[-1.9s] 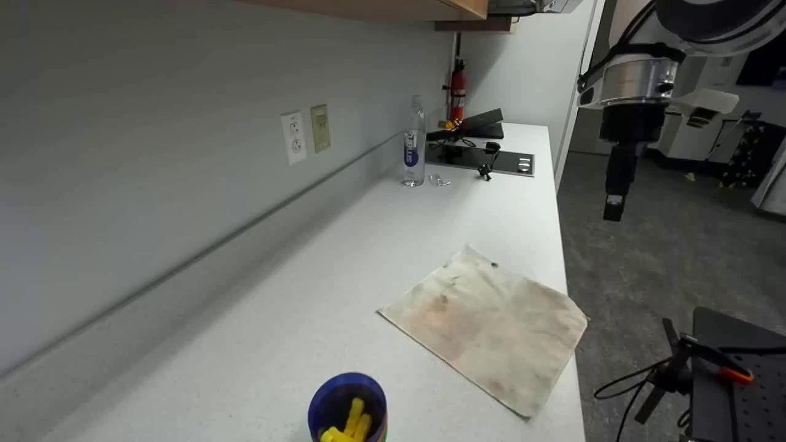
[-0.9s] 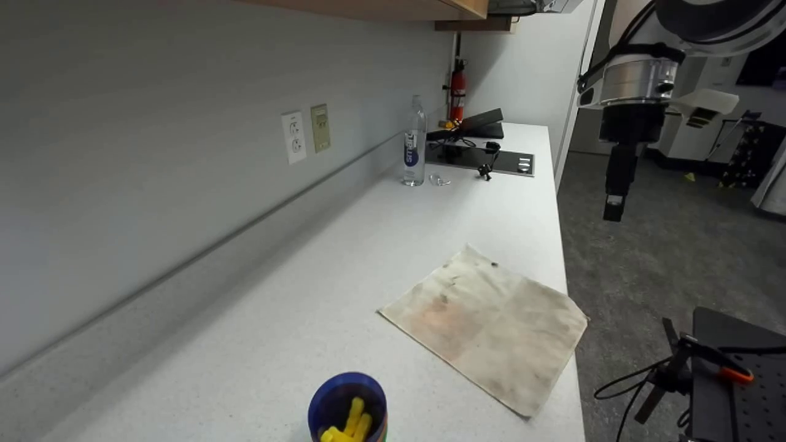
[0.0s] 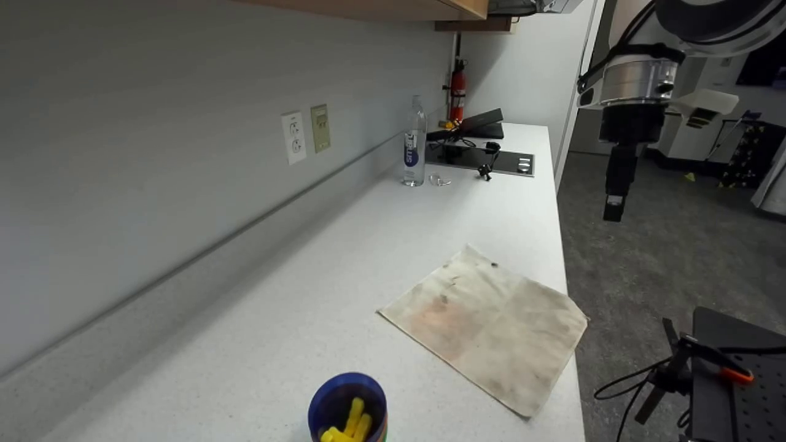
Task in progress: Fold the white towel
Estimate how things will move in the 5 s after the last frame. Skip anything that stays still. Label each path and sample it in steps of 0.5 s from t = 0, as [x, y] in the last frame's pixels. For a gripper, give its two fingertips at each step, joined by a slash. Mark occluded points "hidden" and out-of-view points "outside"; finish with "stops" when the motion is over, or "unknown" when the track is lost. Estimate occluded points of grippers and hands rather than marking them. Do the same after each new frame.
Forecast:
gripper: [616, 213]/[613, 220] [605, 213]/[601, 222] [577, 206]/[574, 220] [578, 204]/[575, 220] [558, 196]/[556, 215] [525, 208]/[526, 228] [525, 209]/[526, 229] [504, 215]/[508, 235] [481, 227]/[485, 245] [480, 232]/[484, 250] [478, 246]/[481, 264]

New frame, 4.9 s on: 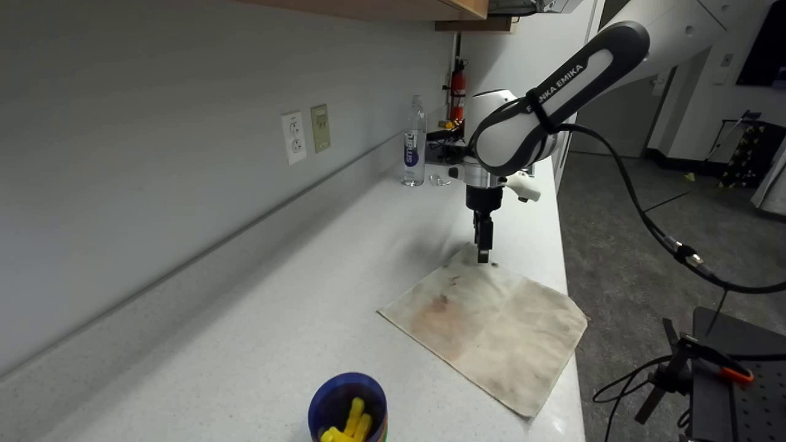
stained white towel: [489, 327] [489, 327] [489, 327] [489, 324] [489, 312] [486, 300] [488, 303] [489, 310] [490, 314] stops
gripper: [480, 244]/[484, 262] [467, 248]/[471, 266] [463, 250]/[466, 267] [465, 257]/[466, 265] [469, 257]/[469, 259] [468, 235]/[468, 237] [475, 256]/[475, 259] [480, 283]/[481, 286] [483, 311]/[484, 314] stops

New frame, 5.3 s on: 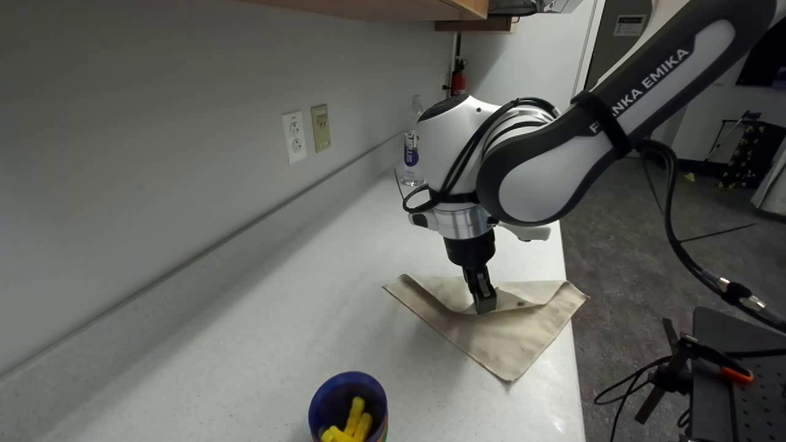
gripper: [482, 308]/[484, 312] [488, 317]/[490, 321] [489, 328]/[490, 332] [485, 323]/[491, 337] [488, 318]/[499, 348] [500, 310]/[511, 338] [525, 286]/[537, 311] [560, 259]/[575, 280] [566, 252]/[580, 274] [570, 258]/[584, 280] [593, 271]/[604, 292]

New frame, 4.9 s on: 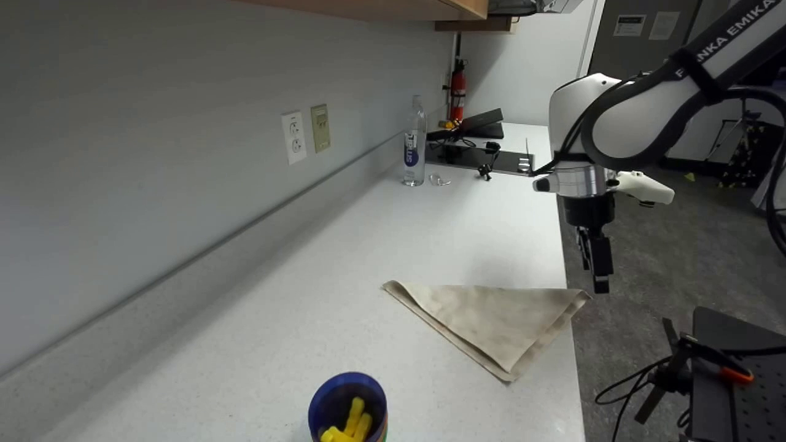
stained white towel: [493, 323] [493, 323] [493, 323] [493, 323] [491, 322] [491, 320] [505, 318] [513, 315] [510, 311] [501, 308] [495, 309]
gripper: [590, 269]/[602, 291] [590, 277]/[600, 300] [584, 289]/[594, 313] [585, 305]/[590, 318] [576, 302]/[582, 316] [578, 307]/[578, 307] [602, 312]/[603, 312] [623, 297]/[623, 297] [587, 262]/[587, 262] [537, 236]/[537, 236] [519, 245]/[519, 245]

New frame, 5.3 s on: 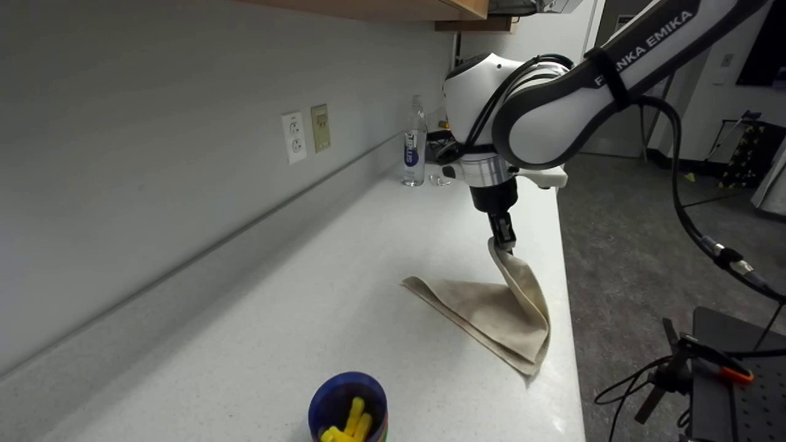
gripper: [508, 254]/[508, 255] [477, 280]/[477, 281] [461, 279]/[461, 280] [457, 278]/[458, 282] [454, 269]/[460, 290] [478, 269]/[489, 300] [516, 262]/[536, 295] [521, 236]/[545, 272] [507, 217]/[535, 258] [509, 217]/[541, 260] [510, 216]/[541, 260]

